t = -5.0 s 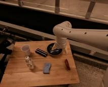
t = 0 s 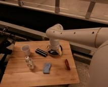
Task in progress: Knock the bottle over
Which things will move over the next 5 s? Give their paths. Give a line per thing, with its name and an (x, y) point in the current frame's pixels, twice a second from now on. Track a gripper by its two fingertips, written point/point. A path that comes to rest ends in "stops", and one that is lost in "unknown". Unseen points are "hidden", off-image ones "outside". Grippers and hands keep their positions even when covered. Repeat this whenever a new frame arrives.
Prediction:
robot's right gripper: (48, 52)/(61, 54) (48, 52)/(60, 55) (48, 52)/(60, 55) (48, 53)/(60, 56) (48, 53)/(60, 56) (41, 55)/(54, 55) (36, 55)/(48, 54) (36, 56)/(48, 55) (37, 56)/(49, 55) (36, 57)/(49, 55) (36, 58)/(48, 56)

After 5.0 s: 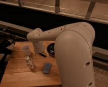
small white plastic bottle: (30, 63) (30, 63) (29, 63) (29, 63) (29, 63) (29, 63) (28, 63) (28, 63) (28, 63) stops
robot's right gripper: (36, 58)/(48, 56) (36, 60)/(48, 58) (36, 61)/(48, 59) (36, 62)/(48, 59) (36, 62)/(48, 60) (36, 62)/(48, 60) (31, 62)/(43, 58) (31, 61)/(43, 58) (31, 62)/(43, 58) stops

